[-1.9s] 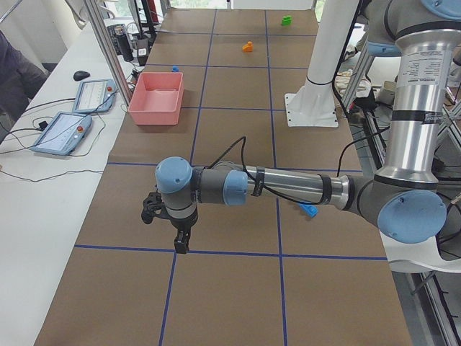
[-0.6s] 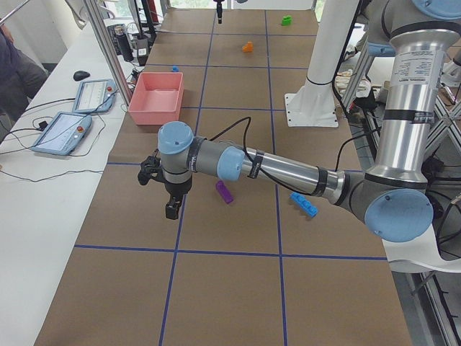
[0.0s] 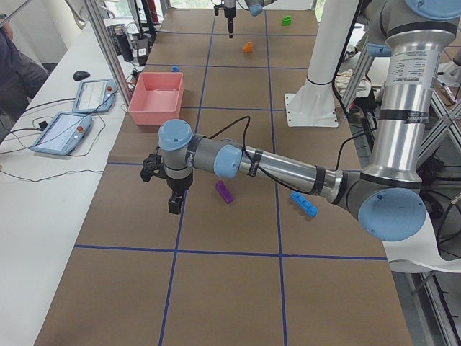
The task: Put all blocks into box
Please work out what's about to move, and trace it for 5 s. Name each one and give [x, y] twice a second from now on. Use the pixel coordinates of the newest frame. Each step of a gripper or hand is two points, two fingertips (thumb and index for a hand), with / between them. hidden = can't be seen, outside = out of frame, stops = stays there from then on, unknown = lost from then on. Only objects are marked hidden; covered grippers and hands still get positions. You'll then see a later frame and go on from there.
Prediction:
orange block: [248, 48] [248, 48] [248, 48] [248, 48] [248, 48] [247, 46] [245, 42] [241, 37] [220, 28] [204, 36] [189, 44]
reacher stick with green handle: [13, 14] [20, 35] [27, 56] [31, 66] stops
robot's left gripper: [178, 212]/[186, 190] [177, 211]/[186, 188] [179, 208]/[187, 186] [180, 206]/[188, 184] [180, 206]/[188, 183] [180, 205]/[188, 183] [180, 204]/[188, 182] [182, 200]/[190, 179] [187, 190]/[197, 170] [201, 187]/[213, 171] [209, 187]/[222, 173]
robot's right gripper: [231, 40]/[230, 34] [242, 48]/[240, 42] [248, 49]/[245, 42] [249, 49]/[247, 45] [249, 50]/[248, 46] [250, 51]/[249, 47] [249, 50]/[248, 47] [243, 39]/[243, 37] [223, 29]/[223, 27] [206, 30]/[206, 28] [188, 43]/[189, 40]

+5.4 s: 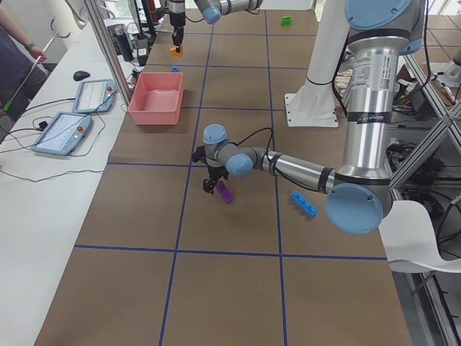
orange block: [176, 52] [174, 68] [171, 84] [168, 101] stops
purple block: [224, 192] [224, 192] [224, 193] [224, 194] [216, 168] [207, 141] [197, 116] [182, 103] [167, 91] [157, 89] [156, 93]
robot's left gripper: [212, 193]/[225, 180] [213, 198]/[226, 186] [214, 198]/[226, 187] [219, 195]/[223, 190] [222, 179]/[226, 174] [214, 147]/[217, 142] [193, 116]/[194, 110] [175, 93]/[176, 88] [163, 87]/[164, 82] [154, 91]/[155, 86] [155, 97]/[156, 92]
robot's right gripper: [179, 53]/[180, 50] [167, 61]/[169, 59] [164, 73]/[166, 71] [164, 76]/[166, 71] [164, 68]/[168, 61] [173, 54]/[176, 47] [181, 47]/[180, 39] [177, 58]/[175, 50] [176, 71]/[174, 62] stops

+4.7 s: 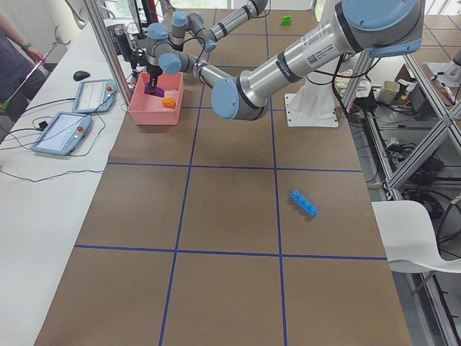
purple block: [154, 91] [158, 94] [160, 100] [162, 107] [163, 111] stops
robot's left gripper: [153, 94]/[154, 89] [157, 98]/[158, 93] [158, 99]/[158, 95] [158, 100]/[159, 87] [158, 98]/[160, 85] [158, 95]/[159, 82] [158, 101]/[161, 89] [166, 128]/[171, 115] [188, 158]/[195, 144] [214, 177]/[221, 161] [247, 196]/[252, 178]
robot's right gripper: [175, 72]/[174, 64] [175, 72]/[174, 64] [175, 73]/[174, 67] [174, 70]/[173, 67] [168, 61]/[168, 58] [163, 52]/[163, 50] [159, 56]/[160, 54] [160, 69]/[160, 67] [160, 74]/[161, 68] [162, 68]/[165, 61] [179, 55]/[181, 49]

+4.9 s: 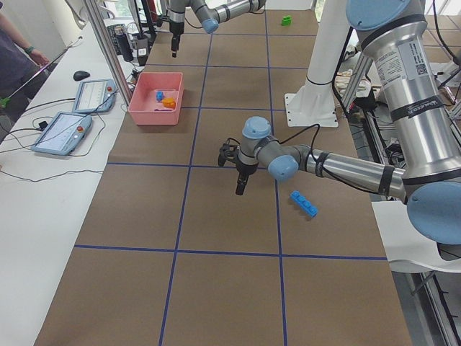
long blue block: [304, 204] [304, 204] [304, 204] [304, 204] [304, 204] [304, 203] [303, 202] [302, 200] [299, 182] [294, 164] [261, 142]
reacher stick with green handle: [40, 71] [39, 74] [37, 75] [37, 75] [37, 75] [37, 74] [36, 72] [35, 70] [40, 61] [45, 52] [45, 57]
robot's left gripper: [238, 193]/[243, 176] [269, 198]/[272, 180] [285, 199]/[289, 181] [293, 203]/[297, 186] [297, 205]/[301, 188] [296, 209]/[301, 192] [299, 210]/[304, 194] [301, 203]/[303, 197] [302, 183]/[303, 176] [295, 167]/[295, 160] [267, 149]/[267, 142]
robot's right gripper: [174, 58]/[177, 51] [199, 48]/[198, 41] [219, 37]/[216, 29] [229, 32]/[226, 24] [238, 29]/[234, 21] [242, 27]/[239, 19] [245, 25]/[242, 18] [248, 22]/[244, 15] [253, 18]/[248, 11] [262, 19]/[257, 13] [275, 23]/[269, 18]

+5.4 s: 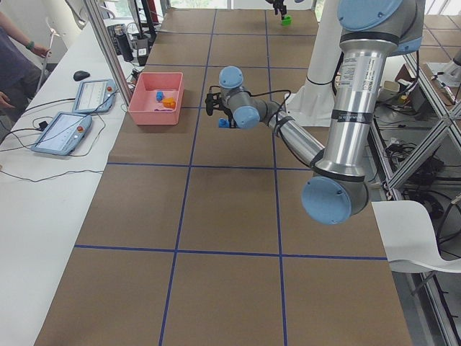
long blue block: [233, 124] [218, 119] [205, 113] [193, 105] [181, 93] [168, 81] [164, 74] [161, 76] [158, 84] [158, 95] [158, 106]
reacher stick with green handle: [46, 61] [46, 63] [46, 58] [47, 40] [41, 49] [34, 59] [45, 51] [52, 44] [51, 47] [47, 54] [43, 61]
hand on the right: [50, 51]/[48, 56] [49, 52]/[47, 58] [48, 50]/[46, 56] [50, 40]/[50, 45] [49, 42]/[49, 47] [49, 45]/[48, 51] [53, 46]/[52, 51] [56, 43]/[54, 48] [55, 42]/[53, 47] [51, 43]/[50, 49] [48, 45]/[48, 50]
hand on the left: [9, 99]/[14, 107] [7, 101]/[10, 107] [8, 96]/[11, 102] [19, 80]/[22, 86] [21, 75]/[22, 81] [23, 70]/[22, 76] [19, 73]/[20, 78] [17, 75]/[19, 81] [17, 75]/[19, 81] [17, 72]/[21, 79] [17, 70]/[22, 77]
robot's left gripper: [232, 127]/[233, 121] [215, 120]/[214, 113] [209, 119]/[209, 113] [194, 109]/[194, 103] [175, 95]/[174, 89] [166, 85]/[165, 79] [164, 76]/[163, 71] [163, 77]/[162, 72] [158, 88]/[157, 83] [158, 91]/[157, 85] [161, 92]/[158, 77]

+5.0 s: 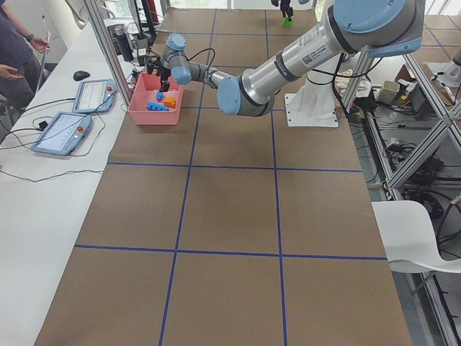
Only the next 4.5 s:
green block: [287, 22] [285, 20] [283, 19] [277, 15] [253, 6] [230, 2] [209, 3] [188, 5] [170, 29] [158, 44]
reacher stick with green handle: [43, 61] [34, 58] [25, 54] [19, 53] [26, 63] [33, 65] [40, 61] [47, 56] [37, 63] [30, 66]
hand on the left: [17, 70]/[22, 77] [16, 71]/[22, 77] [16, 71]/[22, 78] [15, 72]/[21, 78] [17, 74]/[18, 80] [18, 75]/[18, 81] [18, 75]/[20, 80] [19, 75]/[22, 80] [22, 75]/[21, 80] [24, 76]/[21, 81]
robot's left gripper: [161, 92]/[158, 77] [163, 91]/[160, 76] [165, 89]/[162, 75] [164, 90]/[161, 75] [164, 91]/[161, 77] [157, 91]/[153, 76] [139, 104]/[139, 89] [124, 143]/[130, 129] [124, 187]/[135, 173] [132, 209]/[143, 194]
robot's right gripper: [290, 24]/[285, 20] [288, 24]/[286, 22] [287, 22]/[285, 21] [279, 20]/[277, 18] [257, 11]/[256, 8] outside outside [187, 4]/[187, 1] [167, 22]/[167, 20] [156, 55]/[157, 52]

